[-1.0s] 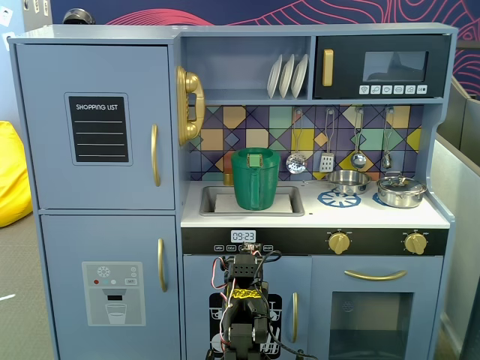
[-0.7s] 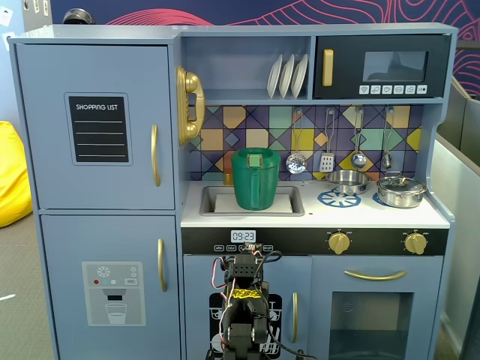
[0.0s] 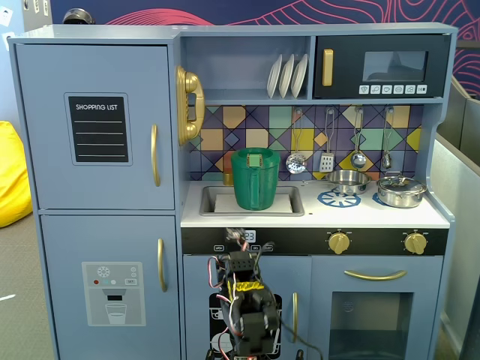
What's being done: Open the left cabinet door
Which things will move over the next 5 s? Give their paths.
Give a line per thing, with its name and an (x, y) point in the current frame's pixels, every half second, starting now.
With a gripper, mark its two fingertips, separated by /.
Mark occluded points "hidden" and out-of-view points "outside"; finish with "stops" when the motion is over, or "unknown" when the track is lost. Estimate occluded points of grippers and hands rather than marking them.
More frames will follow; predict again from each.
blue shopping list cabinet door: (100, 128) (100, 128) (100, 128) (100, 128) (100, 128) (99, 129) (91, 135) (92, 135) (93, 134) (74, 141) (67, 144)
gripper: (241, 300)/(240, 300) (205, 227)/(204, 227) (175, 175)/(168, 176) (161, 165)/(151, 168) (160, 167)/(148, 170) (143, 170)/(132, 175) (123, 180)/(114, 188) (169, 168)/(159, 174) (175, 168)/(167, 172) (130, 182)/(123, 189) (184, 206)/(177, 210)

